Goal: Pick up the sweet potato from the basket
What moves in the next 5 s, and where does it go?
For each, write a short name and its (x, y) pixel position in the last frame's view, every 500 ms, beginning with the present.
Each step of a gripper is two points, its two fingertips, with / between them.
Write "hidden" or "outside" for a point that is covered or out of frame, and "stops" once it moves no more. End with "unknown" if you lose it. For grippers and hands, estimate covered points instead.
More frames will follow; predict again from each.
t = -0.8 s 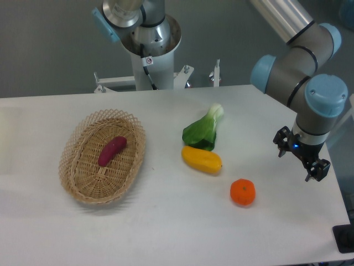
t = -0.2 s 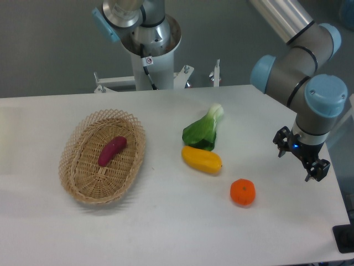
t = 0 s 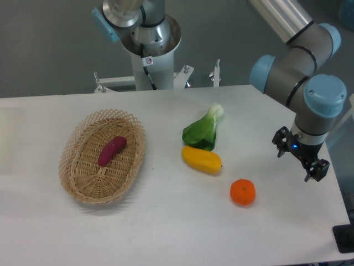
purple sweet potato: (112, 151) (112, 151) (112, 151) (112, 151) (112, 151) (112, 151) (113, 152) (114, 152) (117, 156) (131, 166) (169, 176)
gripper: (308, 178)/(283, 156) (289, 185)/(262, 164) (229, 184)/(204, 163) (155, 174)/(132, 154) (127, 168)/(105, 151) (126, 162)/(103, 146) (122, 162)/(99, 147) (115, 160)/(105, 154) (113, 159)/(108, 156) (128, 173)/(122, 170) (169, 182)/(162, 179)

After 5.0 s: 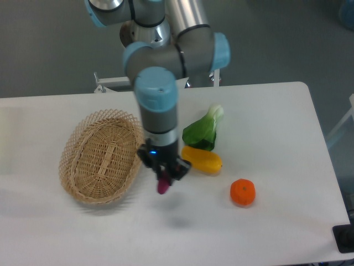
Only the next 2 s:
purple sweet potato: (169, 176) (226, 172) (266, 175) (280, 175) (294, 175)
gripper: (169, 182)/(162, 179) (228, 178)/(221, 174) (267, 181)/(260, 177) (299, 183)/(292, 178) (301, 182)/(294, 177)

